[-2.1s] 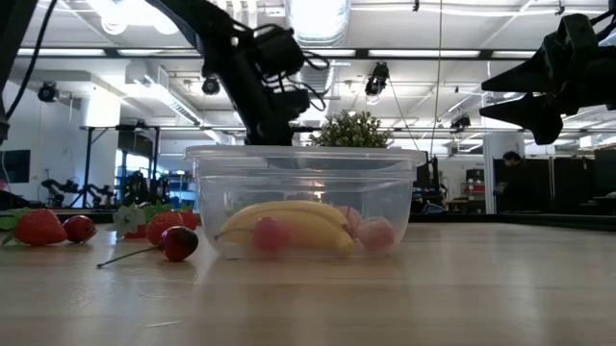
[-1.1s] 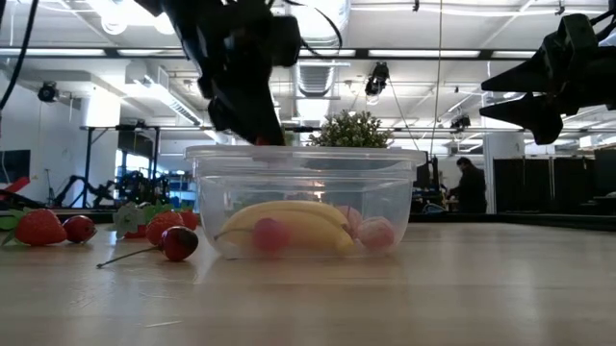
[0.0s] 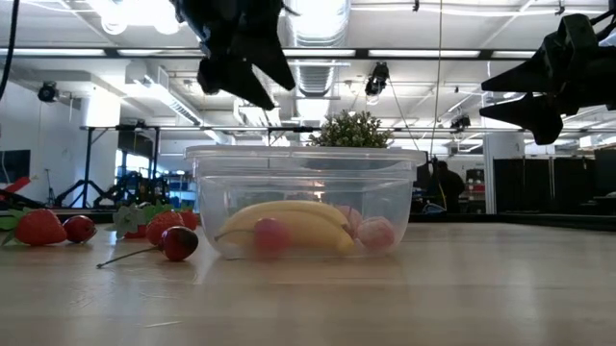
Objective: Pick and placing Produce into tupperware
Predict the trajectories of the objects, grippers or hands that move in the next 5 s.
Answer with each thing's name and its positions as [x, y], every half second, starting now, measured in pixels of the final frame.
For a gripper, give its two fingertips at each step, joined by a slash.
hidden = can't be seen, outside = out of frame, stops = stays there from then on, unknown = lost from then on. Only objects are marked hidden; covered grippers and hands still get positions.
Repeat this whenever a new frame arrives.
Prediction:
robot's left gripper: [272, 106]/[291, 89] [282, 137]/[296, 136] [277, 179]/[291, 181] [285, 202]/[308, 197] [286, 207]/[309, 202] [304, 207]/[327, 201] [323, 204]/[340, 204] [313, 221]/[326, 224] [302, 219]/[313, 223] [314, 207]/[329, 208] [325, 208]/[339, 206]

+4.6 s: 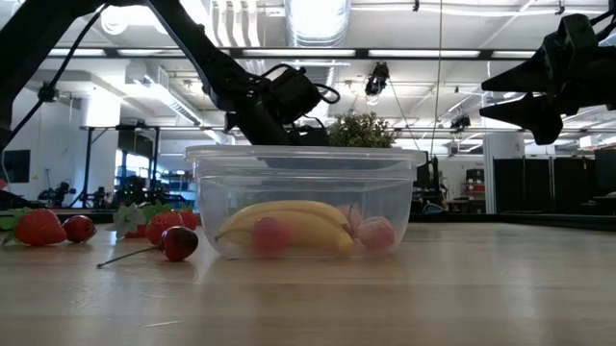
yellow lemon: hidden hidden [411, 214] [434, 214] [452, 213] [468, 213] [479, 213] [494, 213] stops
robot's left gripper: [315, 206]/[331, 207] [325, 208]/[339, 206] [313, 205]/[327, 206] [308, 185]/[325, 183] [298, 154]/[315, 152] [294, 155]/[311, 153] [284, 161]/[301, 160] stops
robot's right gripper: [481, 89]/[480, 112] [481, 89]/[480, 112] [481, 90]/[480, 111] [482, 97]/[497, 111] [453, 104]/[467, 121] [449, 142]/[471, 150] [464, 180]/[488, 179] [471, 196]/[495, 193] [462, 186]/[482, 180] [477, 210]/[490, 199] [482, 214]/[494, 206]

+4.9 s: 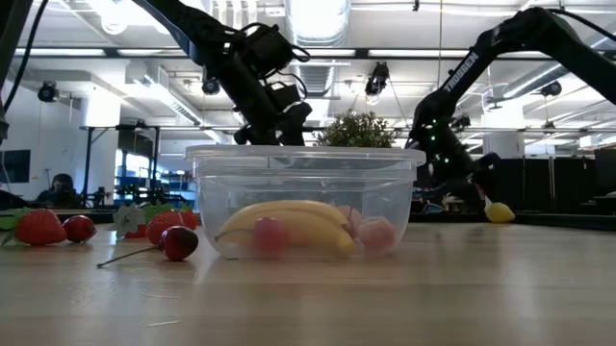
yellow lemon: [500, 212] [492, 213] [475, 213] [451, 214] [426, 214] [404, 215] [380, 215] [364, 216] [356, 216] stops
robot's left gripper: [286, 158]/[302, 157] [284, 159]/[300, 158] [284, 159]/[299, 158] [284, 159]/[300, 158] [284, 159]/[299, 158] [284, 159]/[299, 158] [292, 164]/[306, 159] [285, 180]/[293, 177] [285, 193]/[286, 187] [297, 194]/[298, 187] [300, 199]/[299, 192]
robot's right gripper: [483, 212]/[495, 203] [485, 216]/[500, 206] [462, 207]/[480, 202] [447, 213]/[465, 210] [428, 216]/[446, 214] [419, 178]/[439, 178] [431, 139]/[452, 145] [433, 172]/[457, 182] [428, 193]/[453, 208] [391, 210]/[416, 226] [373, 201]/[394, 215]

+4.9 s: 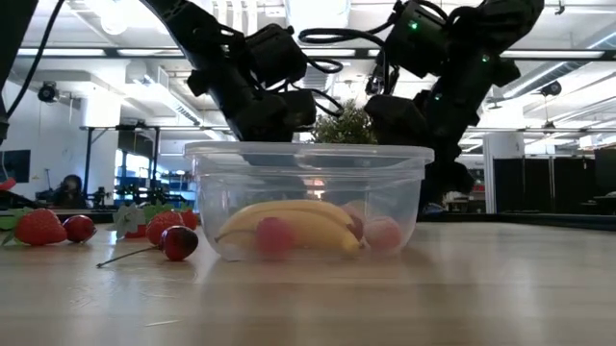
clear plastic container: [309, 199] [325, 197] [325, 197] [324, 196] [320, 195] [311, 196] stops
yellow bananas: [289, 229] [303, 229] [303, 229] [301, 229] [298, 229] [291, 229] stops
red cherry: [275, 236] [294, 240] stops
round pink fruit: [383, 235] [405, 235] [405, 235] [402, 235] [399, 236] [394, 236] stops
pinkish red fruit: [347, 223] [361, 224] [361, 224] [359, 224] [357, 224] stops
robot's left gripper: [300, 198]/[300, 191] [291, 210]/[293, 204] [259, 183]/[262, 182] [221, 189]/[223, 190] [222, 189]/[225, 191] stops
robot's right gripper: [373, 204]/[394, 218] [378, 204]/[390, 213] [377, 204]/[384, 210] [347, 201]/[354, 205] [327, 215]/[335, 215] [337, 221]/[343, 220] [336, 221]/[342, 219] [336, 220]/[341, 219] [328, 215]/[334, 215] [327, 215]/[335, 215] [317, 208]/[325, 210]

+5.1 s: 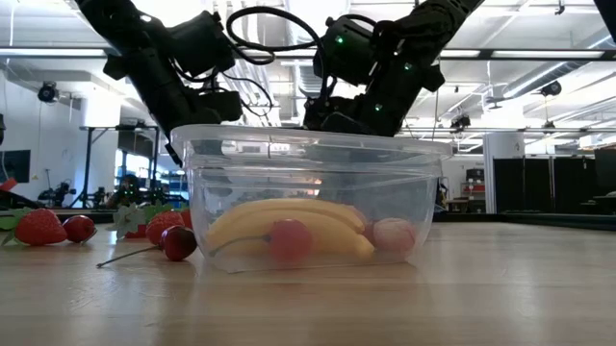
clear plastic container: [311, 196] [292, 178] [282, 196] stops
yellow lemon: hidden hidden hidden hidden hidden hidden [313, 178] [304, 136] [297, 112] [281, 154] [260, 210]
dark red cherry: [179, 243] [164, 244] [152, 244] stops
yellow bananas: [291, 229] [263, 217] [263, 229] stops
red cherry: [290, 241] [260, 224] [256, 240] stops
round pink fruit: [394, 236] [370, 235] stops
pinkish red fruit: [352, 224] [334, 221] stops
robot's left gripper: [225, 188]/[229, 188] [225, 188]/[229, 189] [224, 189]/[227, 190] [223, 190]/[226, 191] [223, 190]/[226, 191] [222, 191]/[226, 192] [226, 189]/[230, 189] [229, 163]/[236, 155] [213, 119]/[216, 101] [173, 113]/[164, 89] [140, 132]/[121, 110]
robot's right gripper: [317, 208]/[325, 210] [313, 218]/[323, 219] [329, 223]/[336, 223] [319, 217]/[328, 217] [321, 217]/[328, 218] [317, 213]/[325, 213] [301, 179]/[310, 182] [309, 123]/[315, 129] [282, 94]/[296, 109] [249, 130]/[281, 145] [282, 117]/[327, 128]

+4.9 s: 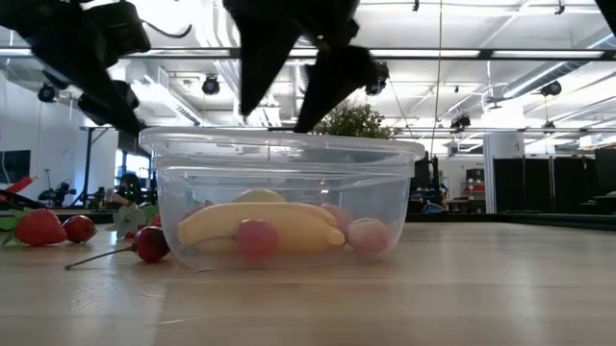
clear plastic container: [282, 196] [282, 196] [290, 196] [332, 197] [341, 197] stops
yellow lemon: [260, 210] [260, 210] [265, 211] [290, 211] [295, 211] stops
red strawberry: [202, 221] [202, 221] [209, 221] [244, 223] [251, 223] stops
yellow bananas: [261, 229] [261, 229] [269, 229] [313, 229] [321, 229] stops
red cherry: [256, 240] [256, 240] [265, 240] [307, 241] [316, 241] stops
round pink fruit: [368, 236] [368, 236] [375, 237] [411, 237] [419, 237] stops
pinkish red fruit: [332, 224] [332, 224] [339, 224] [372, 224] [378, 224] stops
robot's left gripper: [144, 127]/[127, 105] [147, 146]/[134, 126] [170, 193]/[161, 179] [199, 201]/[195, 198] [157, 136]/[128, 122] [172, 170]/[141, 157] [167, 198]/[141, 194] [165, 221]/[138, 225] [169, 234]/[148, 243] [169, 244]/[148, 255] [179, 244]/[162, 254]
robot's right gripper: [246, 112]/[296, 132] [321, 108]/[355, 115] [367, 103]/[392, 115] [382, 89]/[408, 114] [383, 111]/[404, 128] [410, 146]/[425, 155] [419, 154]/[430, 159] [412, 95]/[427, 108] outside/[450, 24] outside [503, 29]/[473, 82]

